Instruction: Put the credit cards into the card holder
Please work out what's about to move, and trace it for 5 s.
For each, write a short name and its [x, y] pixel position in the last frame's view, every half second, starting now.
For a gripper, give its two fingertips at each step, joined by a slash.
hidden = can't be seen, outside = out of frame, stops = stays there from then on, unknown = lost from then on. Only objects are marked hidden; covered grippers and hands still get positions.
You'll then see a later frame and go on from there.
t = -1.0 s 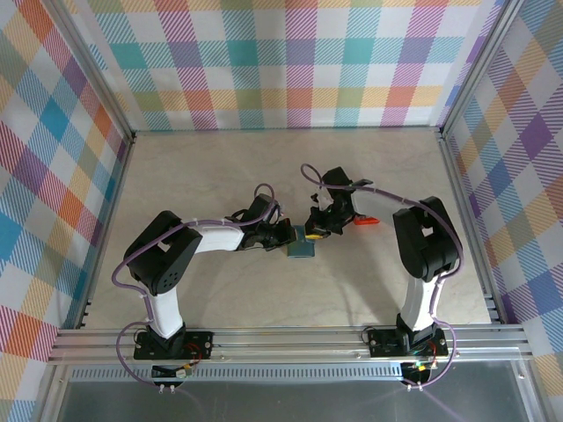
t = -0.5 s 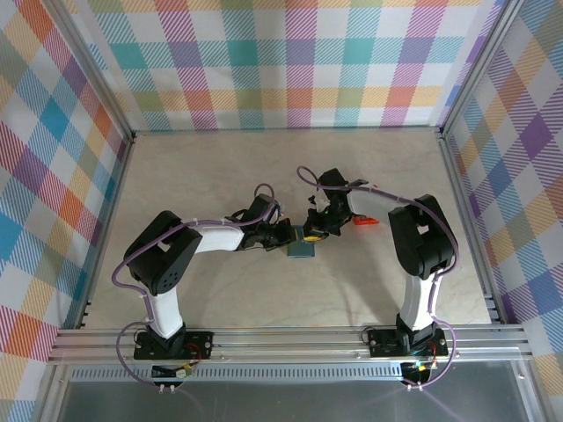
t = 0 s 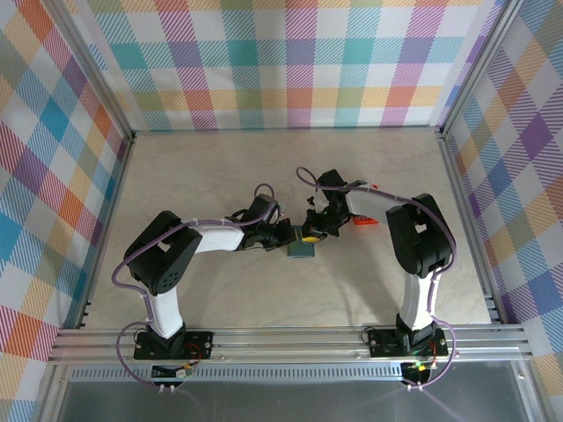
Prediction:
robot's left gripper: [296, 238]/[296, 238] [296, 238]/[296, 238] [296, 238]/[296, 238] [296, 238]/[296, 238] [295, 238]/[295, 238] [290, 214]/[300, 214] [242, 203]/[268, 204] [187, 205]/[218, 199] [168, 210]/[199, 204] [172, 211]/[203, 207] [174, 210]/[204, 207]
robot's right gripper: [304, 240]/[304, 240] [304, 240]/[304, 240] [304, 240]/[304, 240] [302, 240]/[303, 240] [309, 222]/[315, 223] [342, 199]/[354, 202] [364, 184]/[388, 191] [378, 187]/[403, 193] [379, 191]/[406, 194] [378, 199]/[405, 199] [371, 203]/[398, 202]

